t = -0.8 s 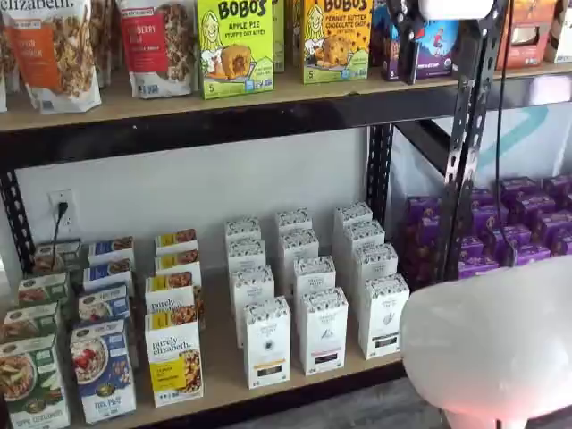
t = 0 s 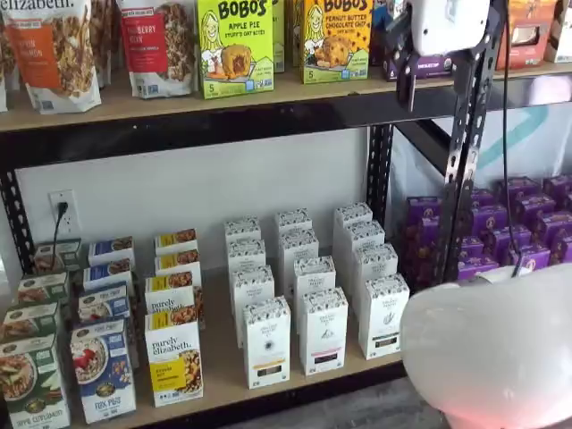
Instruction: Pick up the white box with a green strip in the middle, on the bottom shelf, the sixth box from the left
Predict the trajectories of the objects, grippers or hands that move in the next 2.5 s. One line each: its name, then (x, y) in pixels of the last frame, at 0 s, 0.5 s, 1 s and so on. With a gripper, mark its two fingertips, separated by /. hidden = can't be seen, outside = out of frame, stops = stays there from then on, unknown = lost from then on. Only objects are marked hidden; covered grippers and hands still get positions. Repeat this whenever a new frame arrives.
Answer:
white gripper with black fingers: (410, 110)/(462, 102) (401, 165)/(450, 157) (392, 221)/(437, 211) (380, 270)/(422, 262) (369, 305)/(410, 298) (363, 317)/(405, 309)

